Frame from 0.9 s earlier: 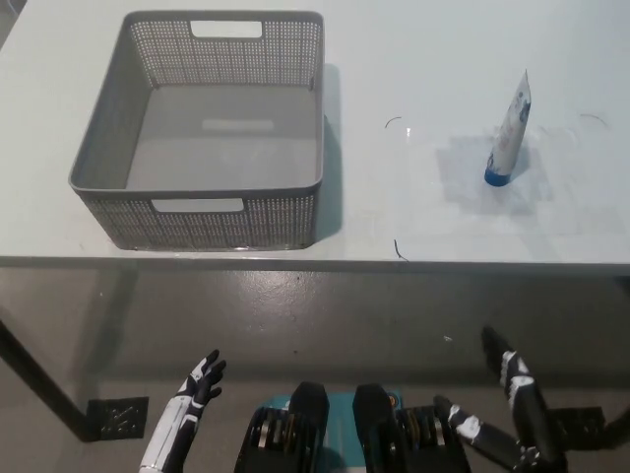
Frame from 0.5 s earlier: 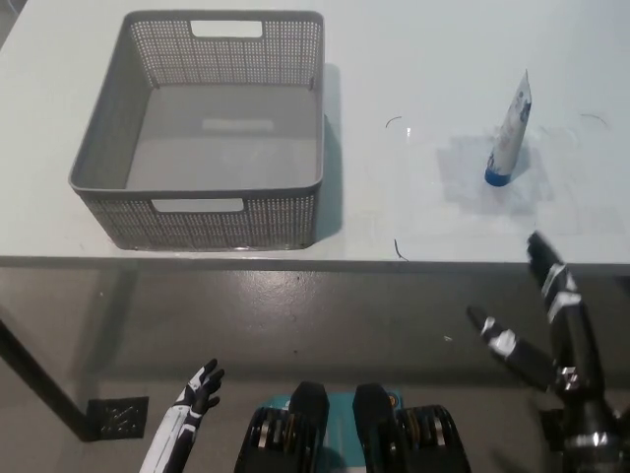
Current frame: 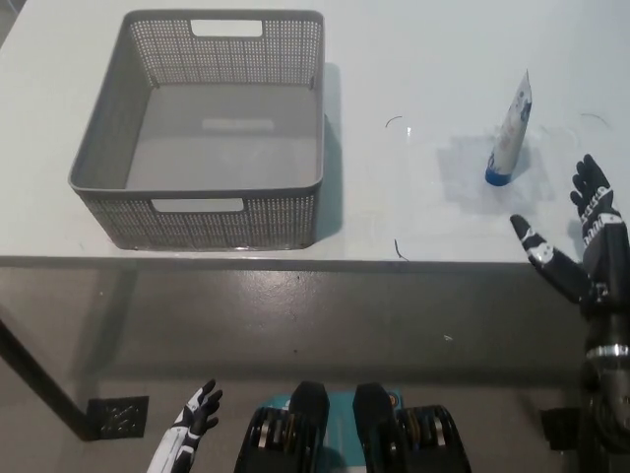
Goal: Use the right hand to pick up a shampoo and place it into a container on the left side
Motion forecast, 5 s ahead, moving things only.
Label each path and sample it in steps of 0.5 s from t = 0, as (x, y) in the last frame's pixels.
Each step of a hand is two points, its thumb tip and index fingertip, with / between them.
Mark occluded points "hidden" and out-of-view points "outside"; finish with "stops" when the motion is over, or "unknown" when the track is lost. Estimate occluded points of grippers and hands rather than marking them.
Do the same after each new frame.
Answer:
white shampoo tube with blue cap: (509, 135) (509, 135) (509, 135) (510, 134) (526, 142) (543, 147) (538, 85) (433, 2) (316, 23) (253, 68) (268, 113)
left robot hand: (219, 392)/(213, 380) (220, 391)/(215, 379) (222, 387)/(216, 375) (222, 384)/(217, 372) (222, 378)/(217, 367) (222, 373)/(216, 362) (222, 371)/(216, 359) (223, 364)/(218, 352) (232, 356)/(227, 344) (240, 352)/(234, 340) (243, 346)/(237, 334)
right robot hand: (514, 218)/(588, 156) (507, 174)/(572, 129) (487, 150)/(542, 114) (474, 136)/(527, 110) (497, 127)/(519, 102) (523, 117)/(530, 87) (518, 59)/(531, 17) (417, 0)/(433, 0) (286, 0)/(289, 0) (220, 36)/(211, 18) (240, 79)/(236, 42)

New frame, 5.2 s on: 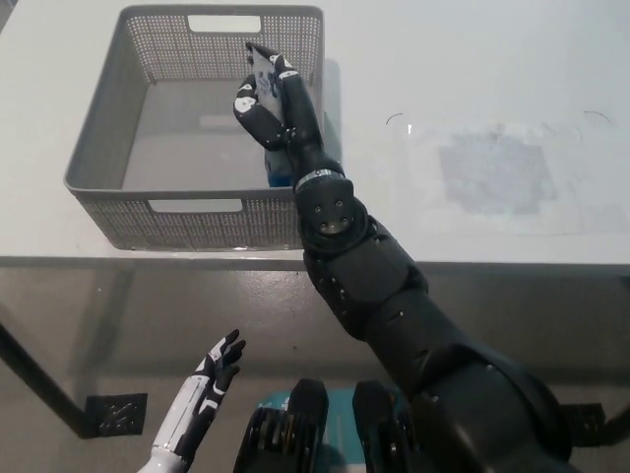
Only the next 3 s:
white shampoo tube with blue cap: (272, 120) (229, 155) (205, 200) (206, 206) stops
left robot hand: (243, 342)/(237, 330) (244, 341)/(238, 329) (245, 338)/(239, 326) (245, 338)/(239, 326) (243, 331)/(238, 320) (242, 326)/(236, 314) (236, 326)/(230, 314)
right robot hand: (246, 84)/(247, 45) (213, 76)/(257, 27) (251, 0)/(319, 0) (389, 45)/(475, 28) (476, 247)/(546, 170) (462, 339)/(514, 275) (460, 367)/(506, 308)

